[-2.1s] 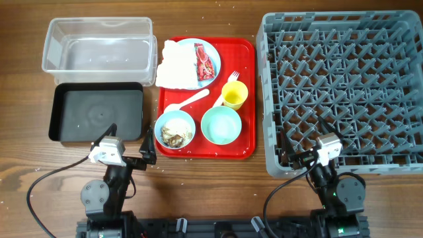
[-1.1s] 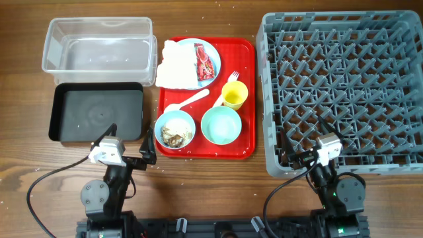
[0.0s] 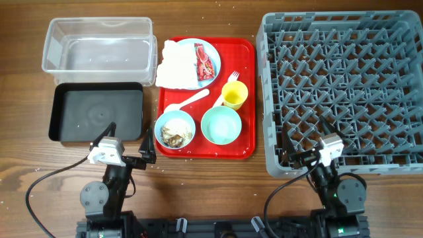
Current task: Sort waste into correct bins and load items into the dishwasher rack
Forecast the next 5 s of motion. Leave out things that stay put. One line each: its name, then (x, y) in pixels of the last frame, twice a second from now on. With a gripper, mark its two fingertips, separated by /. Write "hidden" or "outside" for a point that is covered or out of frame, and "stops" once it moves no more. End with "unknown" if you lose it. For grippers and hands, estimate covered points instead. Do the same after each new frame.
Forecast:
white paper napkin: (177, 65) (177, 65) (177, 65) (177, 65) (178, 67) (179, 69) (178, 71) (133, 54) (119, 47) (129, 50) (122, 53)
red wrapper: (204, 62) (204, 62) (204, 62) (204, 62) (203, 63) (200, 64) (192, 66) (148, 43) (130, 44) (139, 55) (137, 51)
robot's left gripper: (115, 123)/(149, 128) (103, 108)/(142, 115) (126, 42)/(161, 43) (191, 49)/(221, 51) (183, 57)/(211, 53) (185, 64)/(206, 61) (191, 67)/(191, 67) outside (110, 36)/(134, 30) (124, 22)/(134, 20) (129, 36)/(142, 34)
robot's right gripper: (284, 128)/(319, 117) (298, 114)/(340, 103) (293, 72)/(334, 59) (276, 74)/(309, 70) (275, 77)/(308, 74) (275, 79)/(308, 76) (275, 79)/(308, 76) (275, 77)/(308, 74) stops

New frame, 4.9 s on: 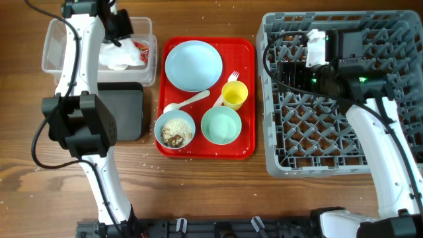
red wrapper: (139, 52) (131, 50) (122, 49) (114, 48) (114, 48) (114, 48) hidden hidden hidden (114, 48) (114, 48)
yellow cup: (235, 95) (235, 95) (235, 95) (235, 95) (236, 92) (238, 80) (224, 40) (230, 38) (240, 48) (288, 115) (296, 146)
robot's left gripper: (120, 35)/(127, 33) (143, 37)/(158, 35) (171, 41)/(183, 37) (214, 69)/(233, 77) (219, 83)/(226, 86) (228, 77)/(228, 77) (217, 42)/(217, 42) (223, 42)/(223, 42) (217, 55)/(225, 43) (173, 59)/(199, 56) (169, 58)/(197, 55)
robot's right gripper: (275, 75)/(308, 73) (275, 74)/(308, 72) (275, 74)/(308, 72) (275, 74)/(308, 72) (275, 74)/(308, 72) (274, 73)/(306, 73) (242, 55)/(257, 44) (234, 52)/(243, 41) (238, 54)/(249, 50) (289, 123)/(310, 132) (293, 143)/(314, 151)

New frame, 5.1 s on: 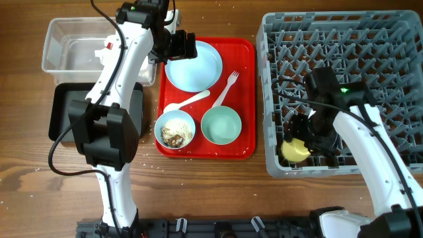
light blue bowl: (175, 130) (175, 130) (175, 129) (174, 121) (152, 101) (100, 100) (112, 86) (98, 79) (98, 76) (130, 84) (180, 103)
rice and food scraps: (176, 133) (176, 133) (176, 132) (175, 124) (153, 104) (98, 106) (110, 106) (103, 115) (99, 116) stops
robot's left gripper: (169, 58)/(197, 55) (168, 84)/(194, 77) (183, 113)/(202, 109) (192, 118)/(192, 118) (163, 85)/(163, 85) (108, 90)/(108, 90) (113, 77)/(113, 76) (82, 71)/(82, 71) (83, 71)/(83, 71) (101, 63)/(101, 63) (196, 103)/(196, 103)
robot's right gripper: (289, 141)/(315, 152) (283, 100)/(317, 111) (282, 98)/(317, 107) (282, 94)/(316, 103) (281, 92)/(316, 100) (281, 92)/(315, 100) stops

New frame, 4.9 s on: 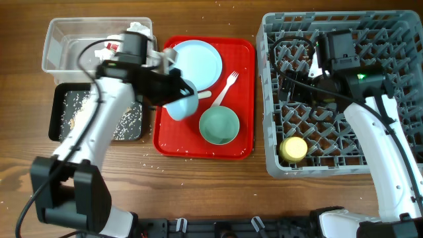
light blue bowl: (180, 100) (179, 114) stops
mint green bowl: (219, 125) (226, 128) (226, 128) (226, 128) (225, 113) hidden hidden (298, 19) (299, 18) (299, 18) (306, 22)
robot's left gripper: (193, 94)/(193, 94) (184, 110)/(203, 110) (180, 96)/(202, 93) (130, 90)/(152, 76) (117, 92)/(143, 73) stops
robot's right gripper: (281, 89)/(315, 97) (280, 88)/(315, 96) (230, 93)/(260, 94) (228, 117)/(247, 115) (244, 111)/(244, 111) (317, 10)/(317, 11) (307, 10)/(307, 10) (308, 18)/(310, 16) (307, 14)/(309, 12) (311, 12)/(314, 11) (315, 10)/(320, 8)

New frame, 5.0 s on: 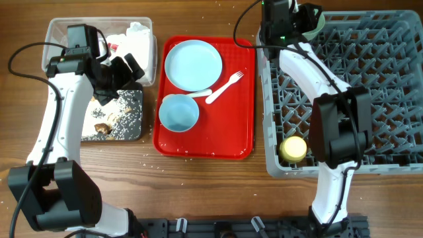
light blue bowl: (178, 113) (178, 113) (178, 113) (178, 113) (178, 113) (178, 113) (178, 113) (178, 113) (178, 113) (208, 95) (264, 67)
mint green bowl: (306, 22) (302, 22) (304, 23) (303, 20) (306, 11) (298, 21) (286, 25) (281, 34) stops
robot's right gripper: (315, 10)/(320, 8) (317, 1)/(340, 9) (311, 35)/(320, 42) (337, 19)/(338, 19) (316, 7)/(316, 7) (309, 15)/(310, 15) (286, 21)/(296, 15) (249, 36)/(271, 19) (191, 98)/(208, 98) (202, 118)/(202, 118) (342, 71)/(343, 71)

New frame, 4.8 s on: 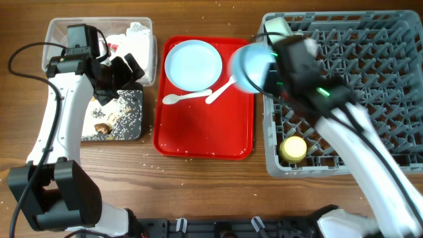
light blue bowl: (253, 68) (281, 65) (304, 63) (291, 78) (284, 87) stops
light blue plate: (193, 65) (193, 65) (193, 65) (193, 65) (193, 65) (193, 65) (232, 49) (296, 22) (326, 37) (323, 44) (323, 45)
white plastic spoon: (187, 97) (187, 97) (187, 97) (187, 97) (187, 97) (187, 97) (187, 102) (187, 111) stops
white plastic fork: (225, 87) (225, 87) (225, 87) (225, 87) (225, 87) (226, 89) (228, 92) (231, 95) stops
robot's right gripper: (285, 74)/(285, 74) (323, 61)/(323, 61) (310, 63)/(311, 62) (273, 75)/(291, 60) (210, 66)/(226, 63) (208, 79)/(219, 83) (216, 83)/(216, 84) (321, 16)/(321, 16) (336, 38)/(340, 36) (300, 30)/(339, 22) (228, 65)/(246, 69)

